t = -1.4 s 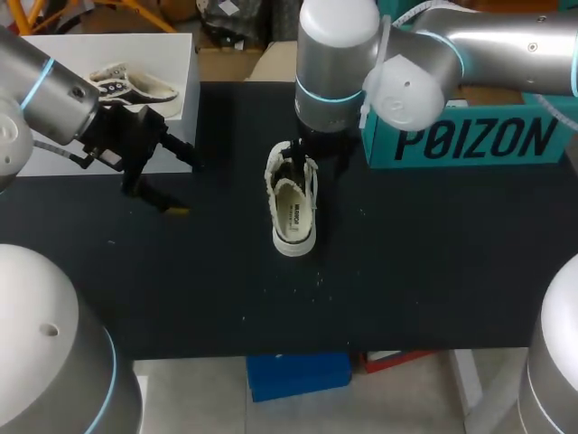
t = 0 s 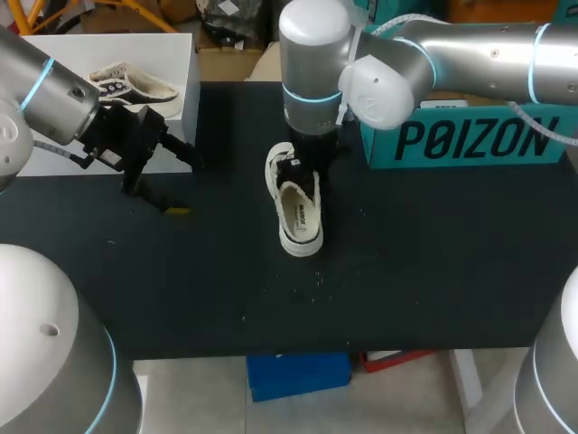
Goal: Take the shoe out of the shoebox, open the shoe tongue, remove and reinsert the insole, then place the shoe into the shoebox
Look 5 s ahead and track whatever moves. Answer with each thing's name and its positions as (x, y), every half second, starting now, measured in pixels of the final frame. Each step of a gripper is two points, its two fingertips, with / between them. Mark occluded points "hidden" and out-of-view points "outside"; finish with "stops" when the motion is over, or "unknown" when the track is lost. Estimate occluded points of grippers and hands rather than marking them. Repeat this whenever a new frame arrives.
black and white canvas sneaker: (294, 199) (300, 172) (306, 145) (335, 108) (398, 56) (428, 35) (439, 34) (450, 31) (458, 40) (460, 65) (461, 86)
robot's right gripper: (312, 192)/(316, 191) (313, 192)/(314, 191) (311, 159)/(311, 158) (344, 86)/(344, 86) (422, 18)/(422, 17) (425, 19)/(425, 19) (418, 10)/(418, 10) (445, 5)/(445, 5) (459, 24)/(459, 23) (463, 52)/(463, 51) (462, 77)/(462, 76)

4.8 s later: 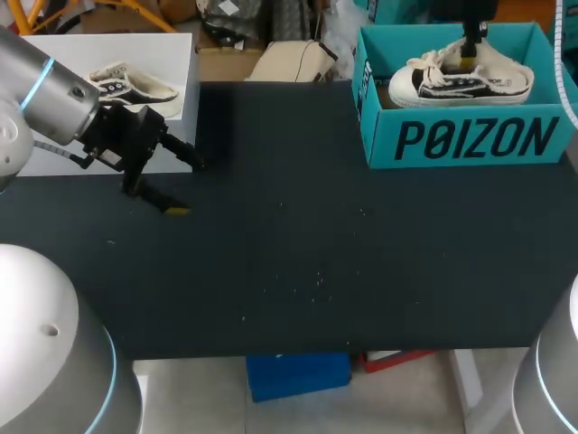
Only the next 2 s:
black and white canvas sneaker: (461, 80) (461, 96) (460, 108) (457, 119) (457, 119)
robot's right gripper: (463, 67)/(463, 66) (460, 86)/(460, 85) (458, 98)/(458, 96) (464, 80)/(463, 71) (462, 61)/(463, 52)

